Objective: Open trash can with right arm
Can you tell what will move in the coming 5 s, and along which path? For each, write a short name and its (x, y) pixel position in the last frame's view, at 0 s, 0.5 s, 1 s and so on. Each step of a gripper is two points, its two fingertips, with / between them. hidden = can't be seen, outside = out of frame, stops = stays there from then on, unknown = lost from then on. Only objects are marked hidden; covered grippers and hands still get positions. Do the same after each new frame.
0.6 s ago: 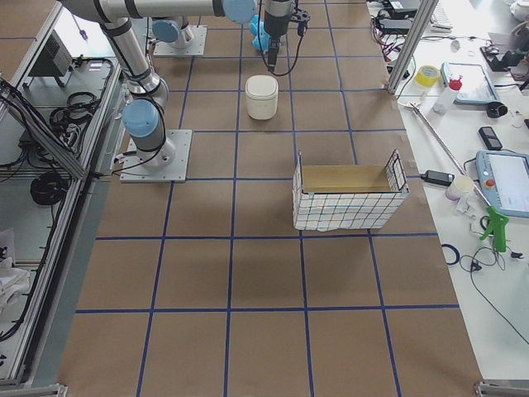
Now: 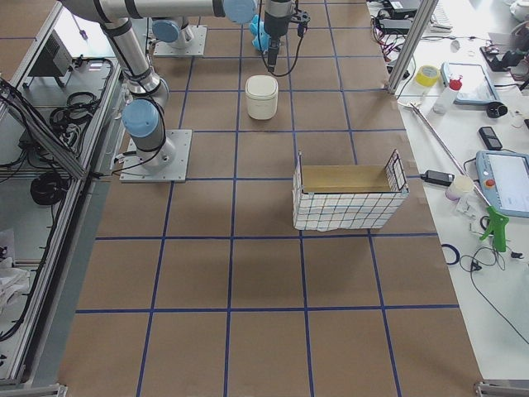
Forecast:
black robot gripper: (272, 70)/(272, 69) (271, 71)/(271, 69) (269, 71)/(269, 70) (268, 72)/(268, 70) (268, 72)/(268, 70) (268, 72)/(268, 70) (267, 72)/(267, 71) (267, 73)/(267, 72) (265, 75)/(265, 73) (263, 76)/(263, 75) (262, 80)/(262, 78)

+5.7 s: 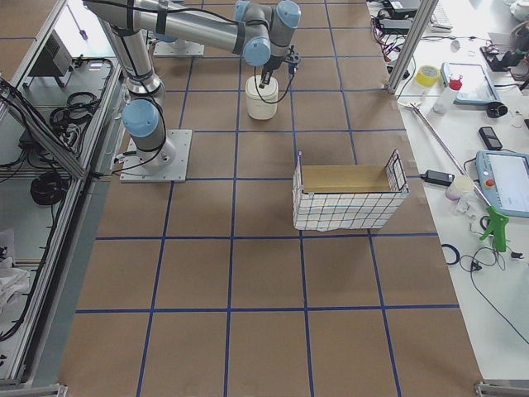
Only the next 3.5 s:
white trash can lid: (261, 85) (261, 85) (261, 85) (261, 85) (261, 81) (261, 76) stops
black robot gripper: (262, 88)/(262, 86) (261, 90)/(261, 88) (260, 92)/(260, 90) (259, 94)/(259, 93) (265, 87)/(265, 85) (271, 80)/(271, 78) (275, 73)/(275, 72) (271, 71)/(271, 70)

